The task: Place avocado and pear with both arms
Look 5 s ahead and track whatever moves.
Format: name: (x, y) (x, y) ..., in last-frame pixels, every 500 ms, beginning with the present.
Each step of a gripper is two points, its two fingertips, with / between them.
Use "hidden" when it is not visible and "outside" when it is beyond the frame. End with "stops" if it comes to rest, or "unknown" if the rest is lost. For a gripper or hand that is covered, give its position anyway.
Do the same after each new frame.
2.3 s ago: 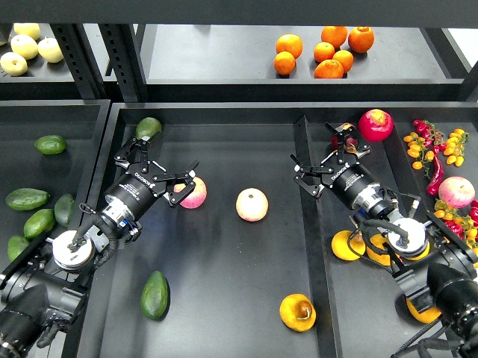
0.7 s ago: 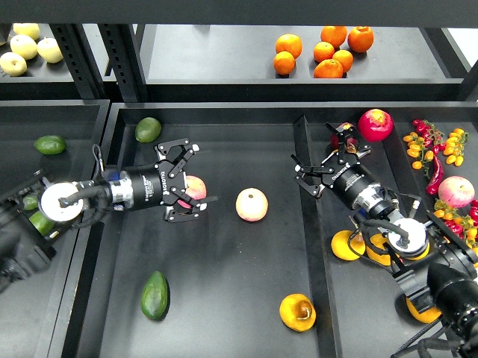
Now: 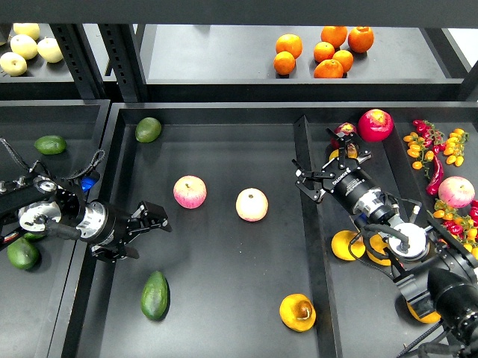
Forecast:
dark green avocado: (155, 295) (155, 295) (155, 295) (155, 295) (155, 295) (155, 296) (167, 286) (157, 254) (99, 225) (53, 223) (27, 237)
robot's left gripper: (164, 229)/(134, 254) (157, 255)/(124, 276) (161, 271)/(126, 290) (162, 281)/(127, 299) (161, 285)/(126, 304) (159, 295)/(141, 305) (176, 284)/(169, 290) (149, 239)/(144, 246) (97, 219)/(92, 226) (43, 224)/(39, 233) (14, 241)/(8, 252)
robot's right gripper: (336, 135)/(304, 162) (336, 142)/(304, 168) (336, 142)/(304, 168) (336, 142)/(304, 168) (336, 143)/(304, 169) (336, 144)/(305, 170) stops

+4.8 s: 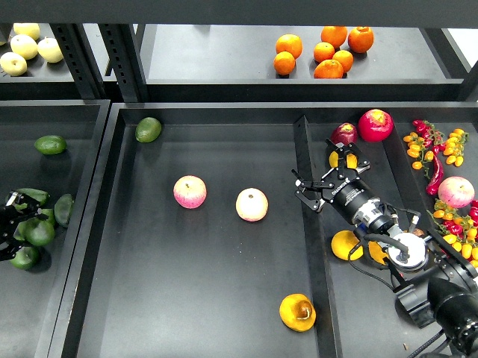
dark green avocado: (38, 231) (7, 246) (2, 252) (2, 261) (5, 270) (10, 277) (13, 278) (17, 271) (19, 270) hidden hidden
green avocado: (39, 224) (39, 224) (39, 224) (39, 224) (39, 224) (39, 224) (39, 223) (38, 215) stops
robot's left gripper: (26, 236)/(22, 246) outside outside outside outside (5, 269)/outside (10, 263)/outside (71, 202)/(71, 236) (163, 117)/(179, 152) (191, 116)/(215, 150) (183, 122)/(209, 156)

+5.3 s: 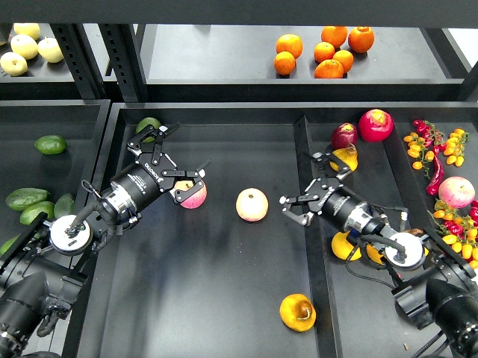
yellow pear: (297, 312) (297, 312) (297, 312) (297, 312) (297, 312) (297, 312) (297, 312) (297, 312) (298, 303) (297, 263) (331, 224)
robot's left gripper: (186, 133)/(213, 167) (191, 137)/(217, 172) (190, 137)/(217, 172) (190, 140)/(217, 175) (190, 142)/(217, 177) (190, 145)/(216, 180) (191, 147)/(217, 182) (194, 150)/(220, 185) stops
robot's right gripper: (311, 158)/(285, 188) (313, 170)/(307, 211) (342, 208)/(355, 246) (324, 251)/(344, 286) (313, 269)/(335, 304) (307, 284)/(329, 319) (305, 287)/(323, 316) (308, 300)/(313, 309) (313, 294)/(313, 295) (307, 246)/(307, 247) (355, 212)/(356, 214)

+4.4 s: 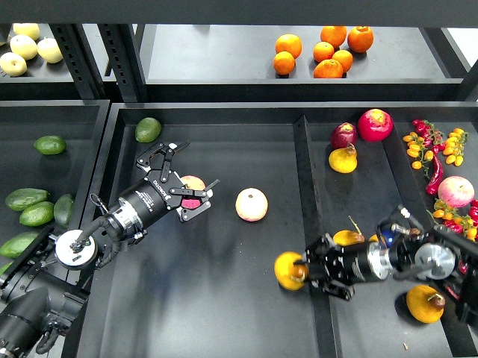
yellow pear: (291, 271) (325, 224) (361, 231) (377, 251) (381, 266) (376, 291) (372, 301) stops
robot's left gripper: (195, 151)/(221, 186) (195, 150)/(221, 186) (195, 151)/(221, 186) (196, 151)/(221, 186) (196, 154)/(221, 189) (196, 155)/(221, 190) (196, 154)/(222, 190) (197, 154)/(222, 190) (196, 148)/(221, 184) (192, 133)/(220, 168) (180, 118)/(211, 151)
robot's right gripper: (306, 257)/(307, 259) (346, 215)/(346, 216) (385, 221)/(385, 223) (398, 252)/(399, 254) (396, 281)/(397, 284) (392, 291)/(393, 298) (389, 284)/(395, 307) (396, 235)/(400, 268) (386, 134)/(372, 165) (337, 94)/(306, 126) (358, 101)/(322, 123)

